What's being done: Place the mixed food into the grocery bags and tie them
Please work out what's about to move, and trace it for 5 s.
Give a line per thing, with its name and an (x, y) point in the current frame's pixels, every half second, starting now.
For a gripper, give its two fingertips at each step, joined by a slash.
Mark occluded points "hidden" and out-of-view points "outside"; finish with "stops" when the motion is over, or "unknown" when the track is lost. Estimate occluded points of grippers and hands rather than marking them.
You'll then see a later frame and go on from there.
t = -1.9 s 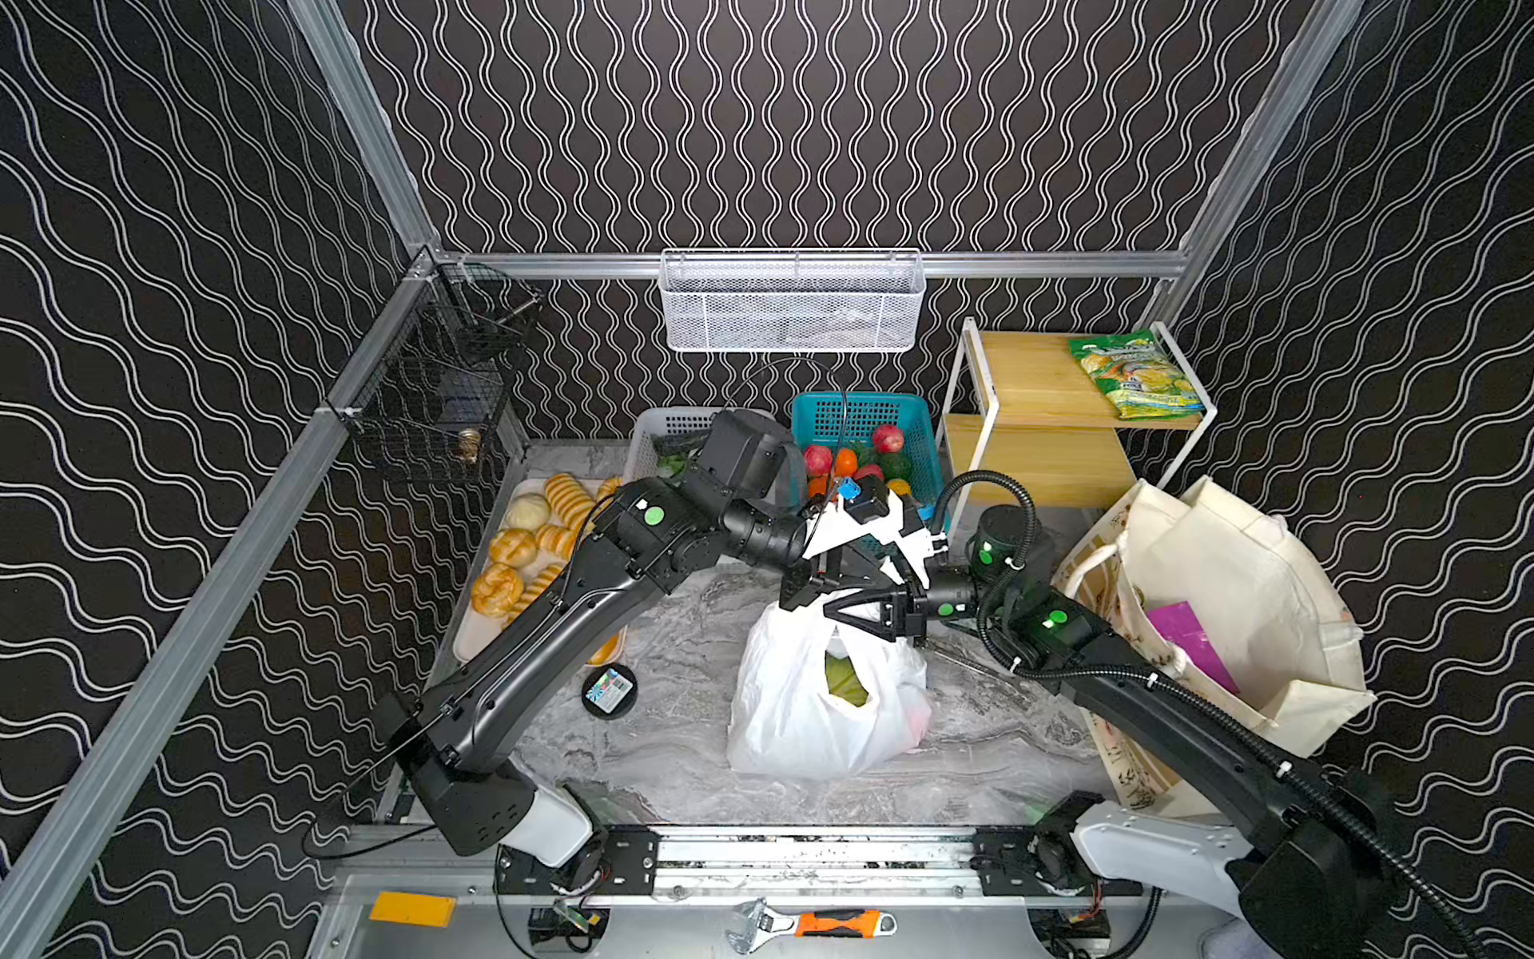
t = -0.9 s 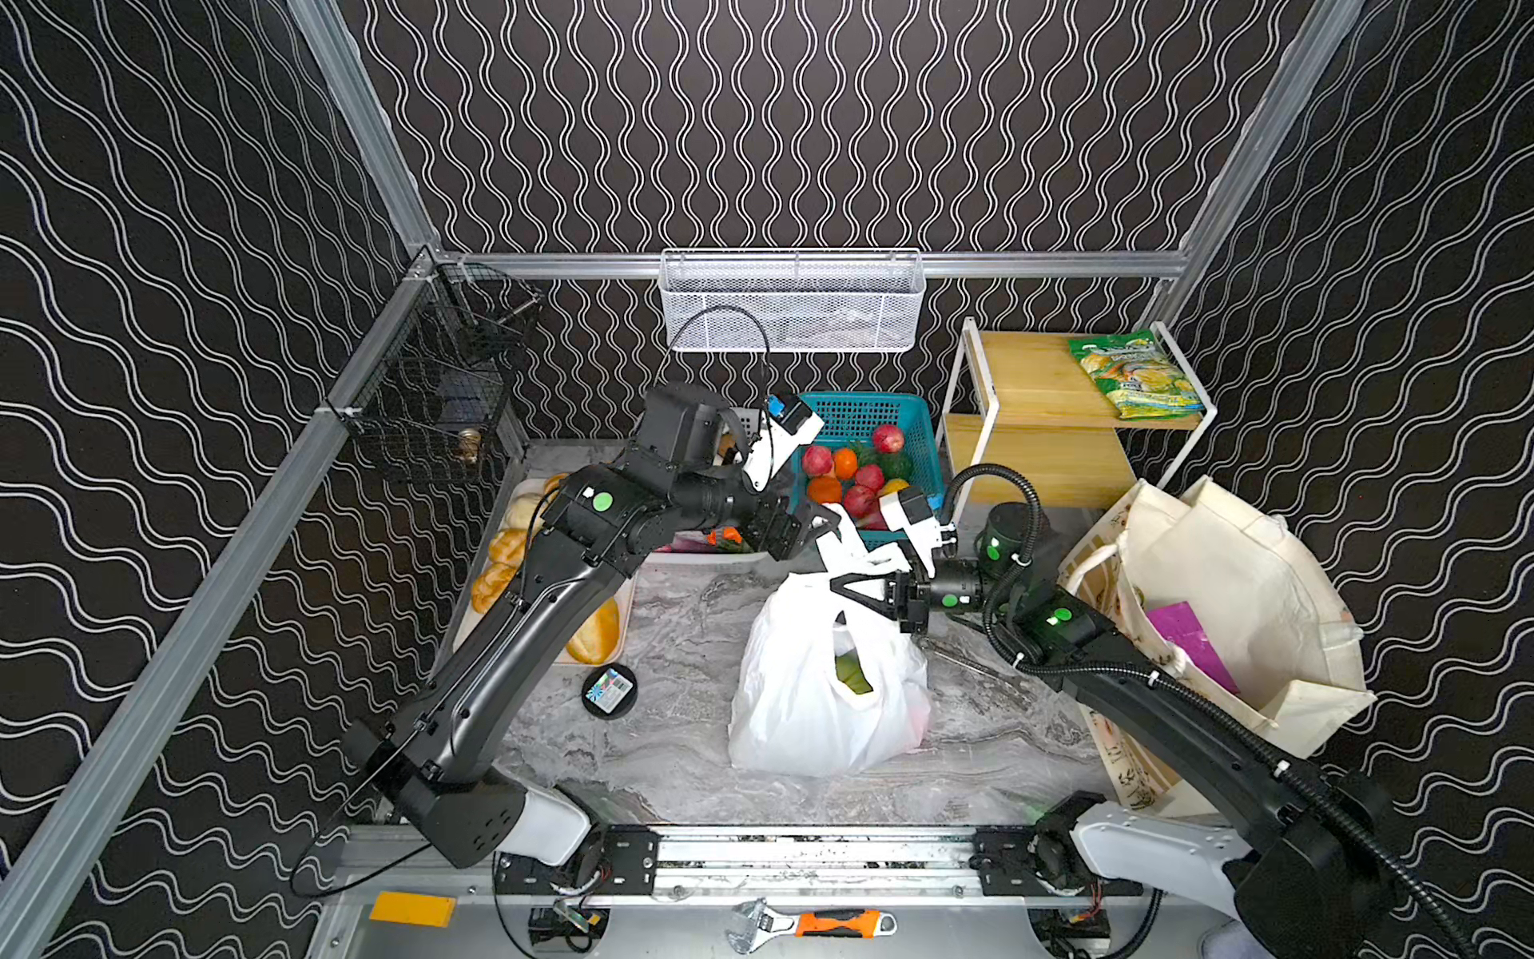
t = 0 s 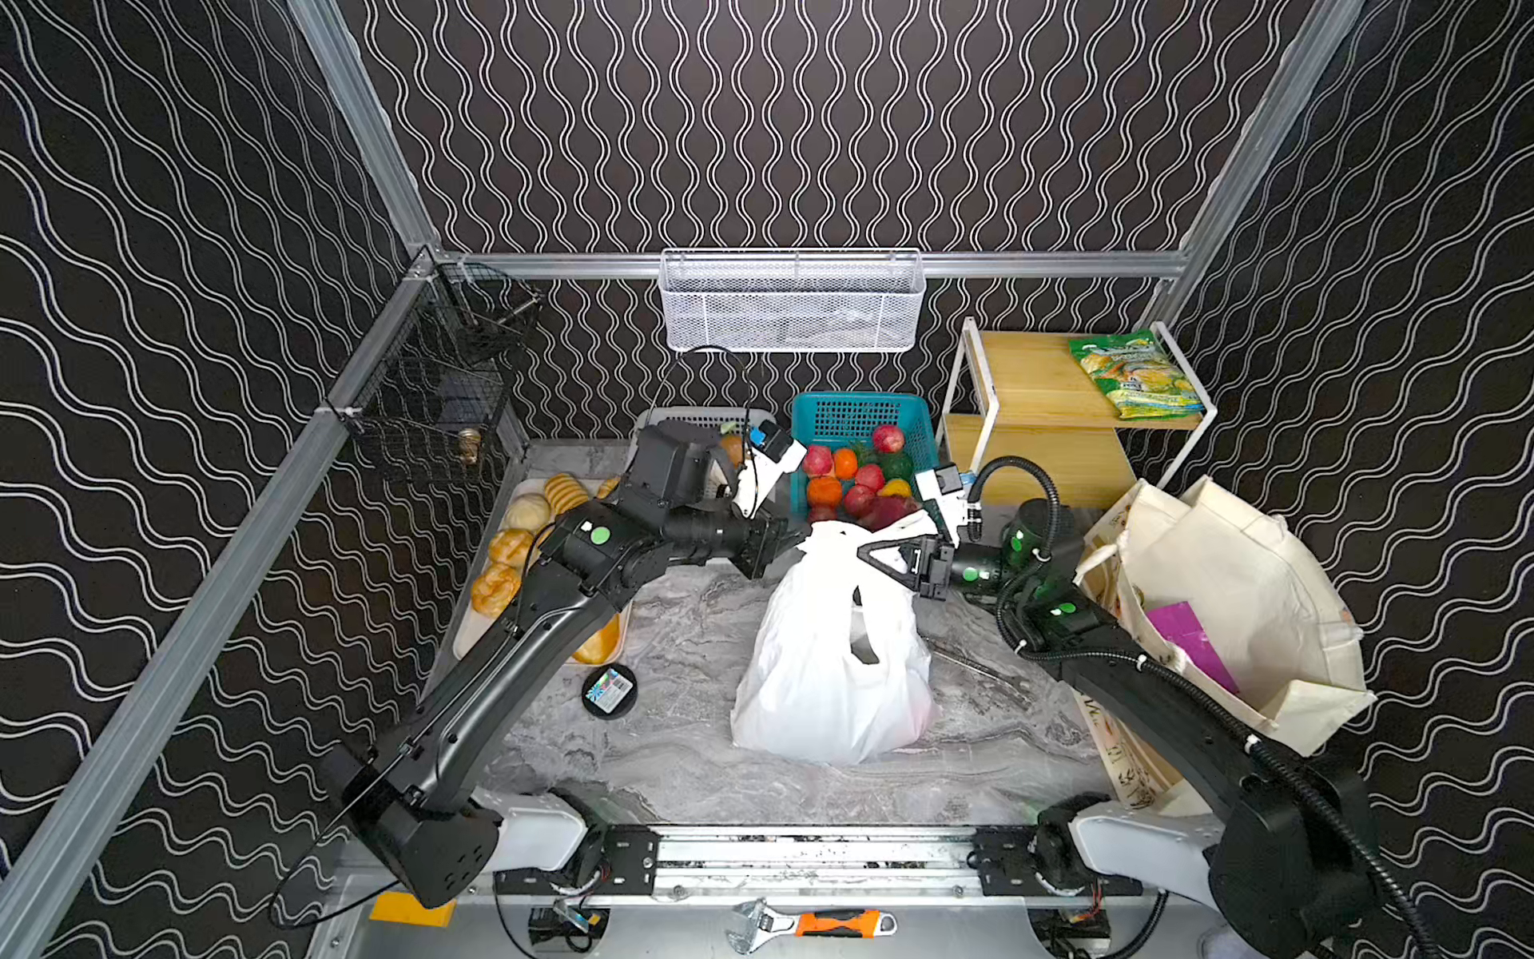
robot's left gripper: (809, 531)/(810, 531) (846, 570)/(846, 571) (867, 604)/(868, 605) (866, 626)/(867, 627) (862, 630)/(862, 631) (859, 631)/(860, 632) (860, 634)/(861, 635) (853, 638)/(854, 639) (838, 599)/(859, 634) (815, 555)/(847, 608) (826, 560)/(852, 612)
robot's right gripper: (859, 549)/(859, 548) (863, 535)/(863, 534) (862, 542)/(862, 542) (863, 554)/(865, 554) (861, 570)/(867, 566) (861, 588)/(866, 578) (853, 576)/(858, 569) stops

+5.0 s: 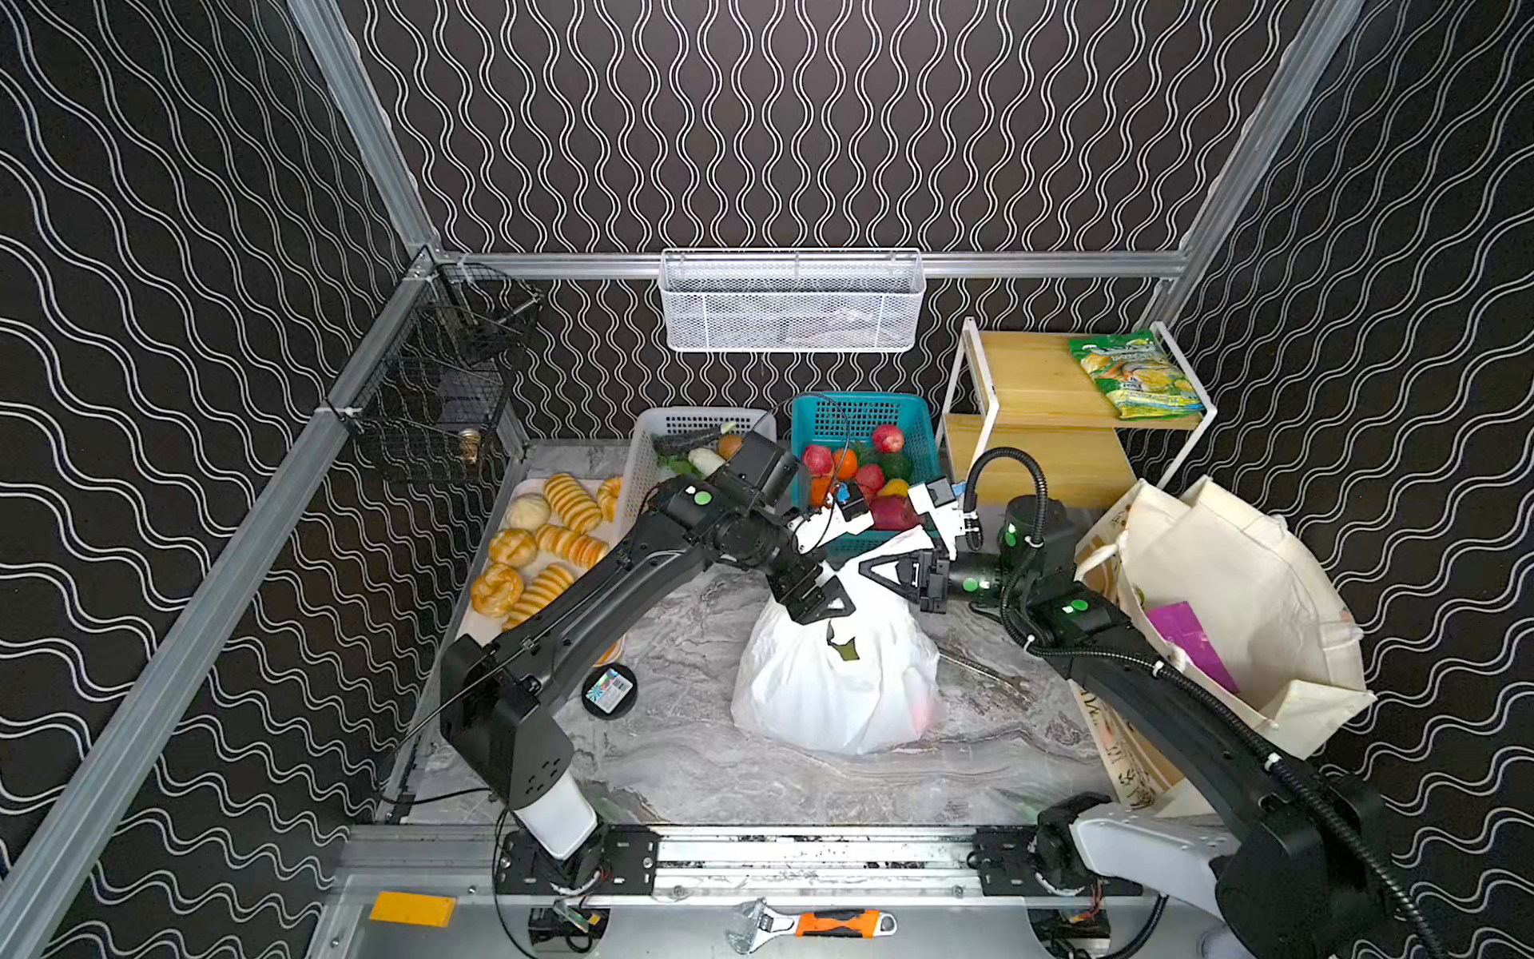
robot's left gripper: (826, 560)/(852, 612) (833, 573)/(851, 612) (842, 578)/(851, 600) (836, 576)/(854, 632) (833, 582)/(851, 633) (830, 585)/(845, 636) (831, 583)/(846, 634) (838, 592)/(849, 623) (848, 600)/(853, 612) (846, 588)/(847, 590) (845, 571)/(846, 572)
robot's right gripper: (859, 567)/(860, 567) (859, 567)/(860, 566) (860, 566)/(861, 565) (860, 565)/(860, 564) (860, 564)/(861, 563) (861, 564)/(861, 563) (860, 565)/(861, 563) (861, 567)/(861, 566) (861, 568)/(862, 567) (865, 585)/(871, 572) (868, 610)/(868, 610)

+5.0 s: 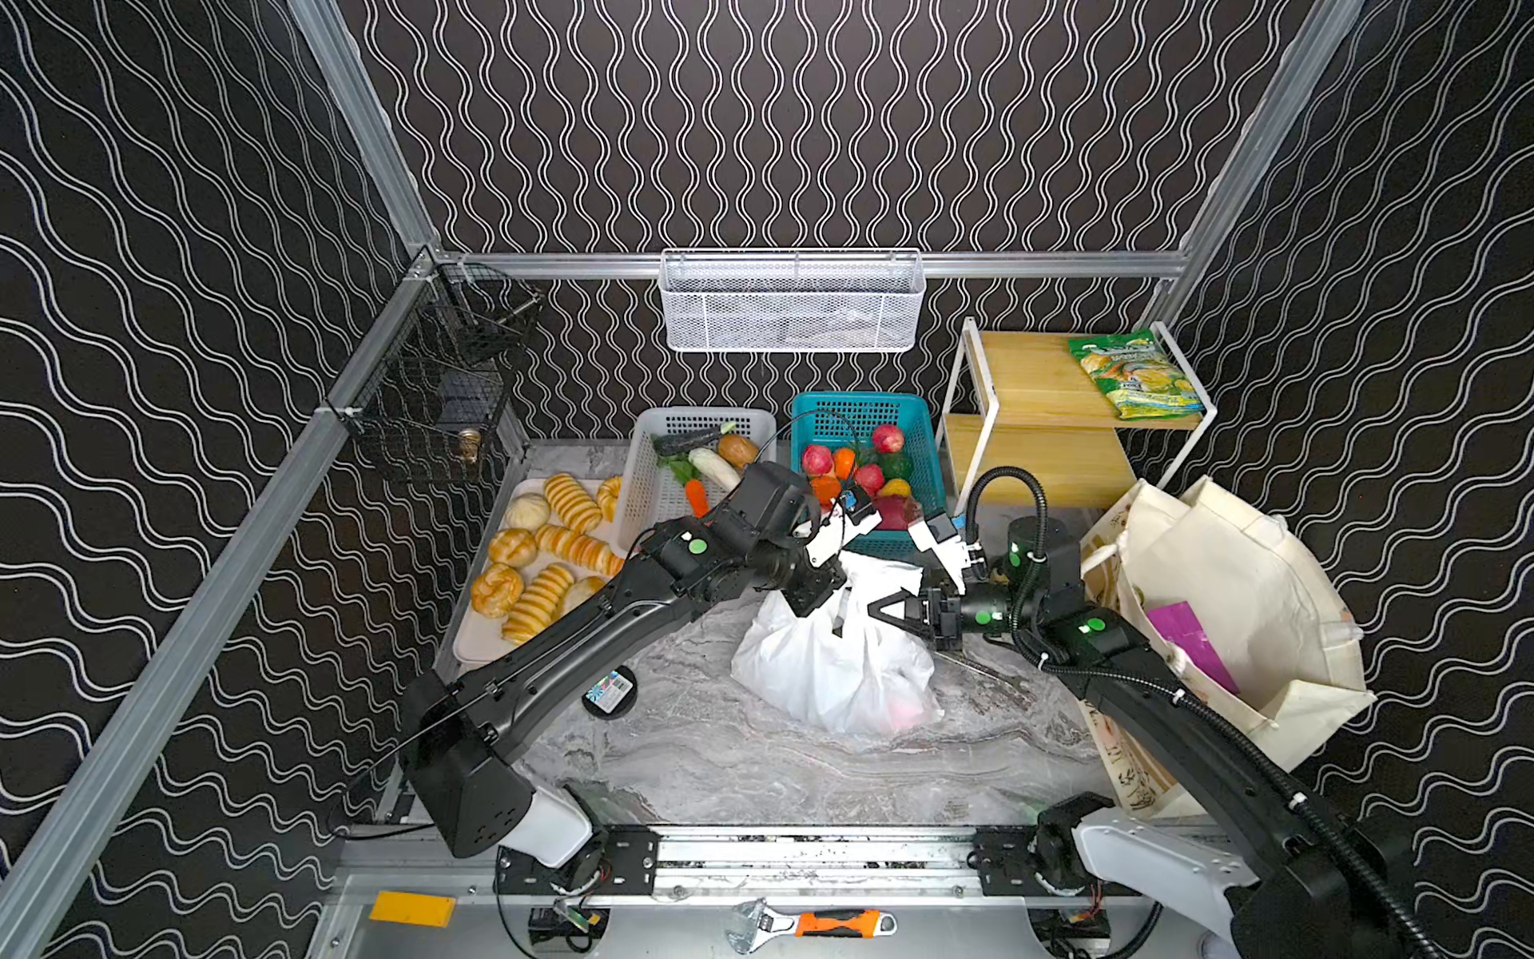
white plastic grocery bag: (836, 647) (841, 659) (845, 671) (861, 670) (848, 678) (848, 683) (848, 690) (853, 684) (853, 676) stops
robot's left gripper: (845, 571)/(846, 572) (863, 568)/(864, 569) (861, 573)/(863, 575) (870, 568)/(871, 570) (864, 575)/(865, 577) (861, 581)/(862, 582) (869, 584)/(870, 585) (865, 578)/(869, 588) (816, 566)/(845, 614) (822, 567)/(857, 610) (847, 596)/(868, 616)
robot's right gripper: (868, 610)/(868, 610) (841, 629)/(840, 624) (867, 651)/(871, 613) (907, 600)/(927, 575) (902, 588)/(922, 559) (861, 609)/(873, 588) (871, 592)/(877, 584) (879, 586)/(879, 586) (884, 570)/(884, 569) (900, 543)/(900, 543) (901, 547)/(902, 546)

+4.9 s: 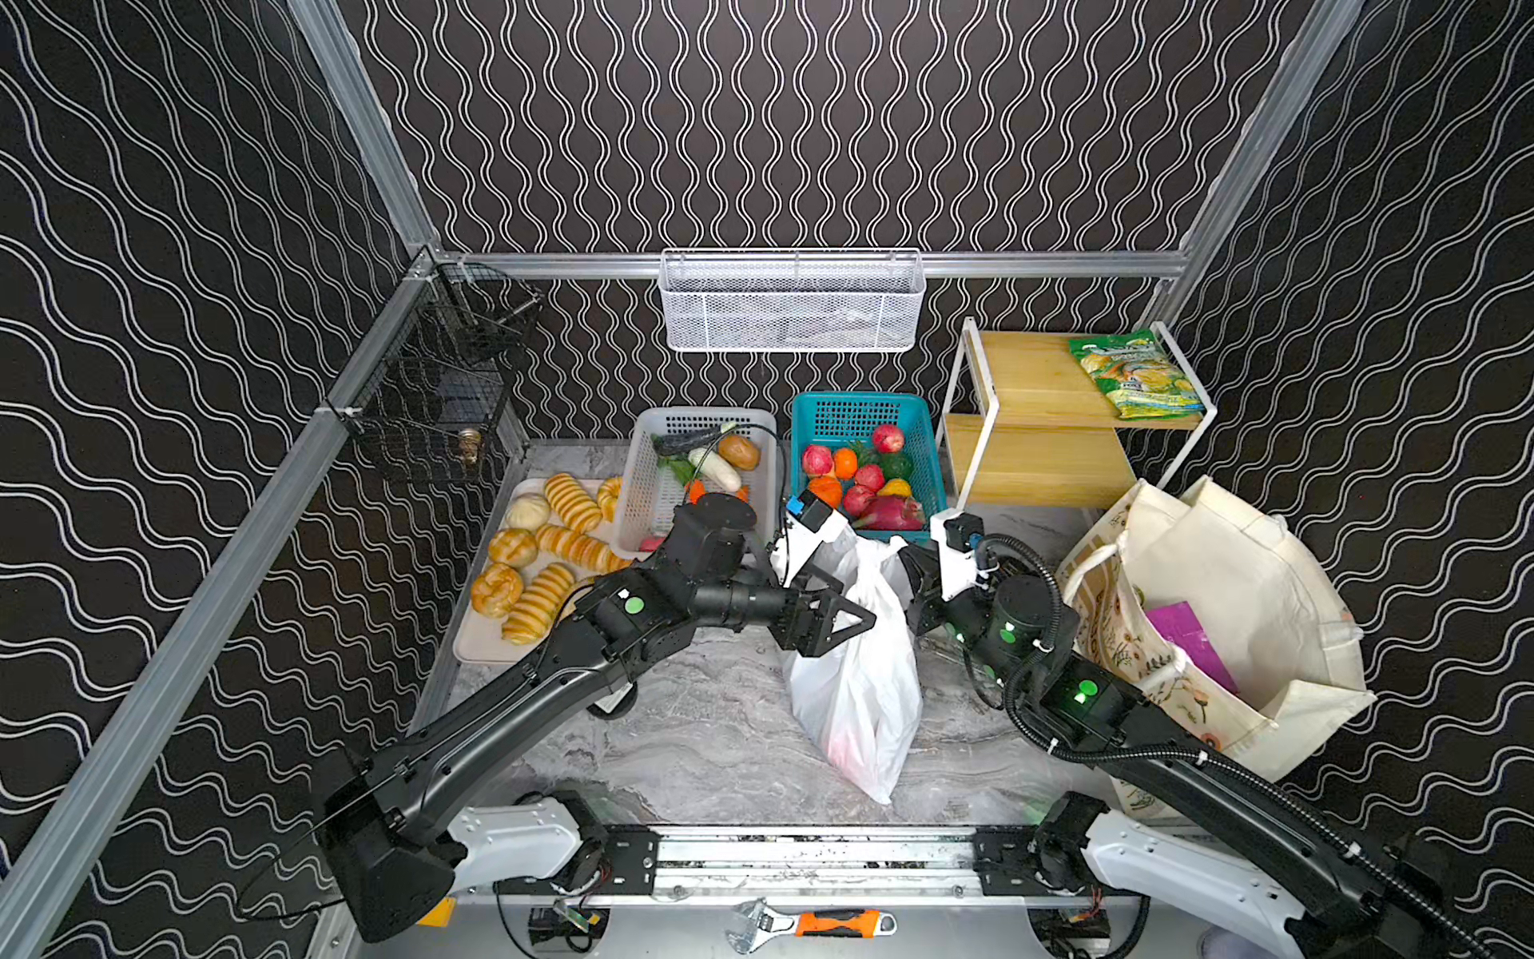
white plastic grocery bag: (856, 667) (851, 662) (844, 667) (844, 674) (844, 674) (844, 638) (826, 627) (820, 658) (819, 667) stops
robot's left gripper: (844, 590)/(874, 622) (805, 593)/(806, 594) (747, 603)/(749, 604) (745, 619)/(746, 619) (751, 619)/(752, 619) (731, 592)/(732, 592) (699, 624)/(701, 624) (688, 629)/(689, 629) (674, 629)/(679, 628) (648, 611)/(694, 606) (628, 610)/(680, 606)
robot's right gripper: (900, 546)/(901, 546) (910, 558)/(911, 558) (944, 579)/(945, 579) (918, 587)/(940, 592) (921, 587)/(945, 609) (938, 567)/(939, 568) (948, 600)/(949, 600) (956, 596)/(956, 596) (957, 561)/(984, 575) (940, 548)/(972, 543) (822, 633)/(835, 575)

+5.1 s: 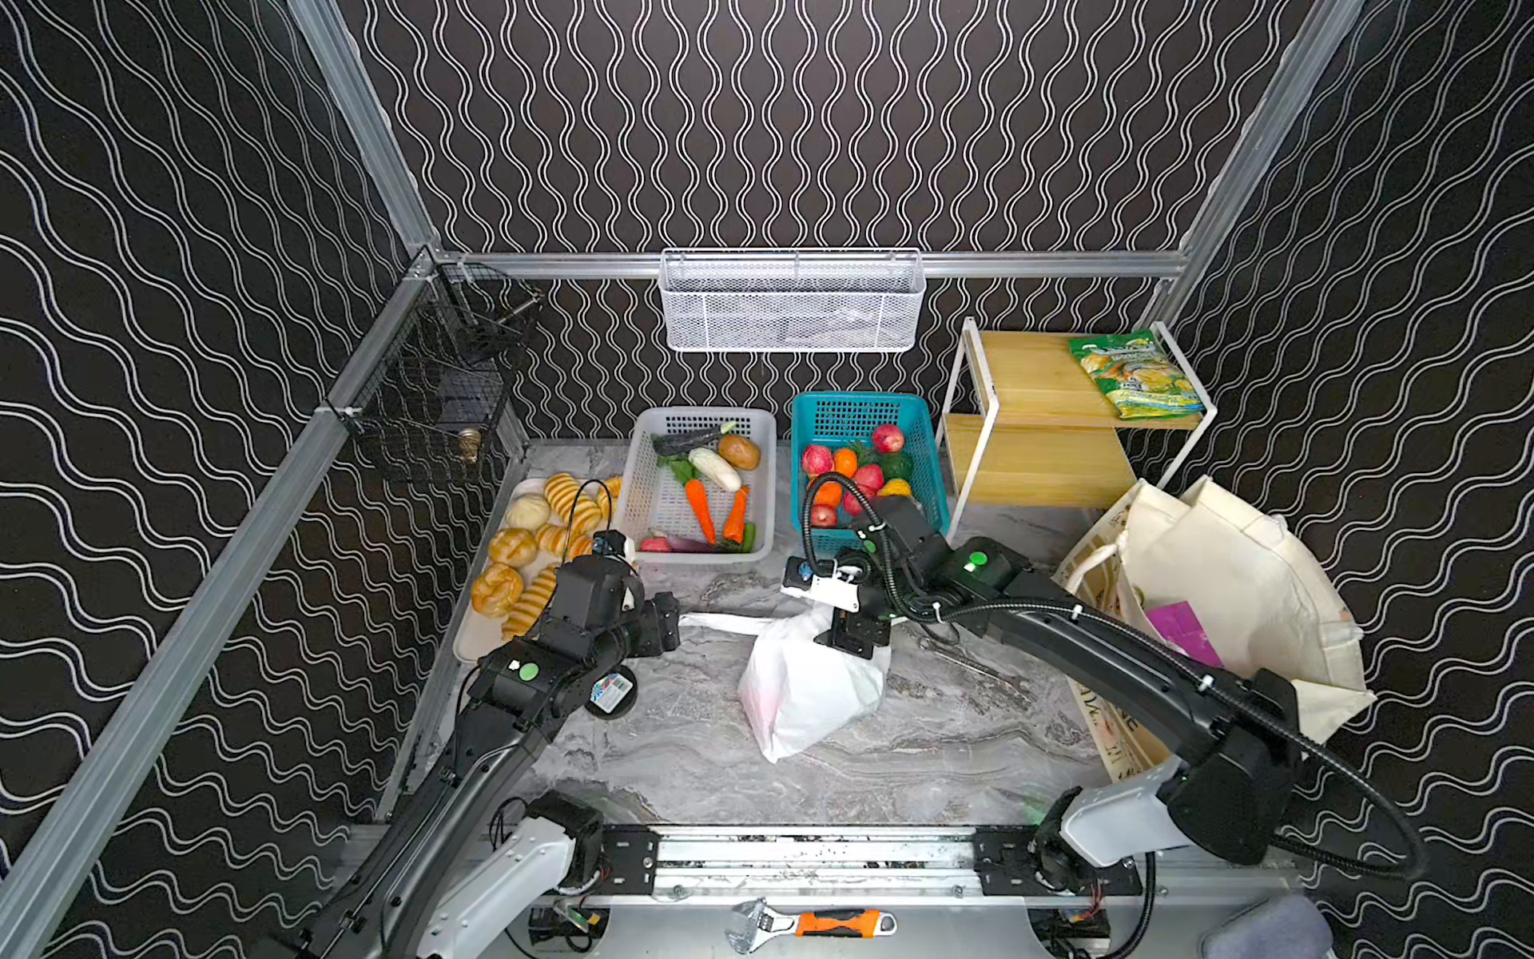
white plastic grocery bag: (813, 674) (813, 681) (820, 657) (870, 585) (991, 498) (1100, 451) (1263, 515) (1249, 568) (1233, 580) (1217, 592) (1206, 601)
robot's left gripper: (625, 611)/(678, 607) (624, 618)/(677, 615) (626, 617)/(679, 614) (630, 602)/(683, 599) (654, 588)/(713, 587) (661, 580)/(720, 579) stops
robot's right gripper: (818, 639)/(825, 581) (811, 667)/(814, 612) (815, 642)/(816, 638) (877, 540)/(880, 538) (1039, 457)/(1044, 456) (1163, 429)/(1169, 430) (1279, 464)/(1286, 466) (1300, 529)/(1305, 532) (1274, 563)/(1278, 567) (1209, 545)/(1249, 573) (1209, 558)/(1224, 571)

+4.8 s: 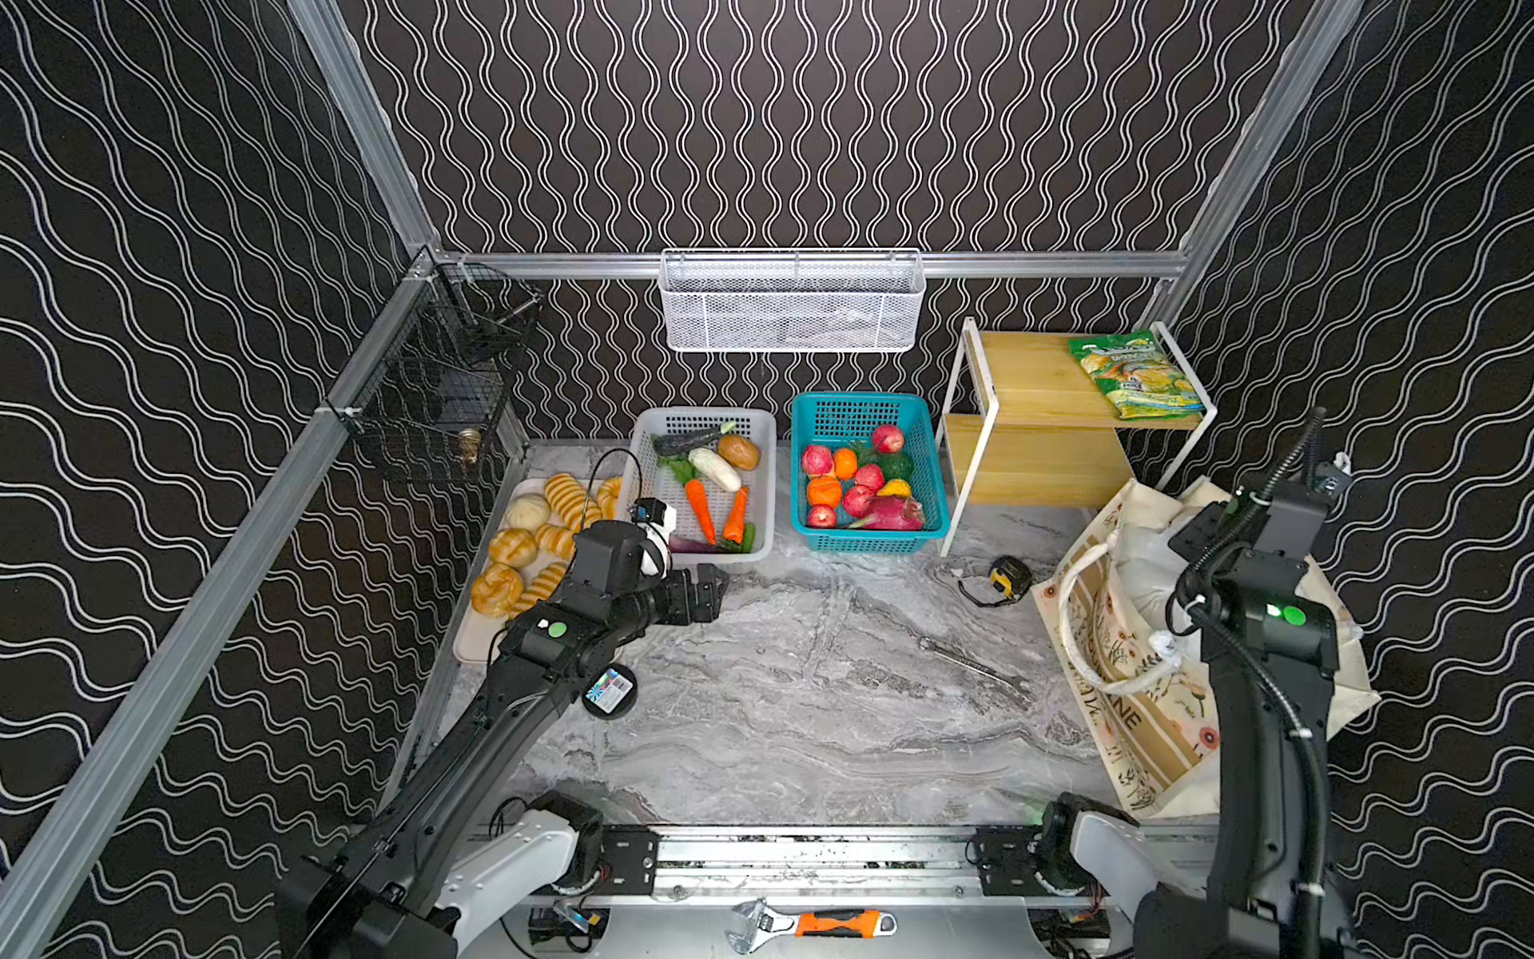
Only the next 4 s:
robot's left gripper: (668, 577)/(727, 579) (668, 575)/(727, 577) (668, 578)/(727, 579) (666, 582)/(725, 581) (658, 599)/(717, 595) (638, 589)/(699, 588) (601, 576)/(662, 575) (584, 541)/(643, 539) (580, 581)/(638, 581)
robot's right gripper: (1223, 522)/(1255, 544) (1189, 588)/(1205, 607) (1118, 477)/(1144, 495) (890, 592)/(914, 584) (972, 574)/(1011, 575) (1013, 584)/(1056, 588) (1010, 583)/(1057, 588) (986, 560)/(1045, 564) (999, 565)/(1059, 575)

